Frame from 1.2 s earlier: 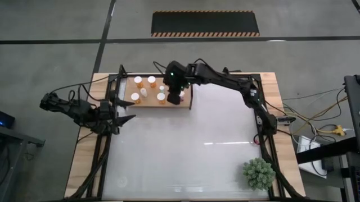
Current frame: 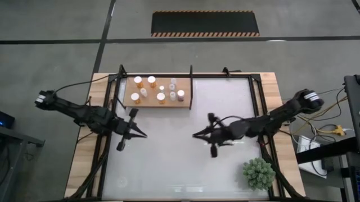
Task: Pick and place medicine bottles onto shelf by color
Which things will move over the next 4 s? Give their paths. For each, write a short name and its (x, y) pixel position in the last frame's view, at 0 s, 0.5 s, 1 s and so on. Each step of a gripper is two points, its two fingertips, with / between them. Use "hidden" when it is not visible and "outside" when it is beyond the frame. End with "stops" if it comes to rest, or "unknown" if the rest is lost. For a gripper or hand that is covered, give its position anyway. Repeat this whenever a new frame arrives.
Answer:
robot's left gripper: (147, 137)/(147, 137) (142, 125)/(142, 125) (135, 121)/(135, 121) stops
robot's right gripper: (192, 136)/(192, 136) (215, 118)/(215, 118) (230, 114)/(230, 114) (238, 105)/(238, 105) (233, 104)/(233, 104) (228, 110)/(228, 110) stops

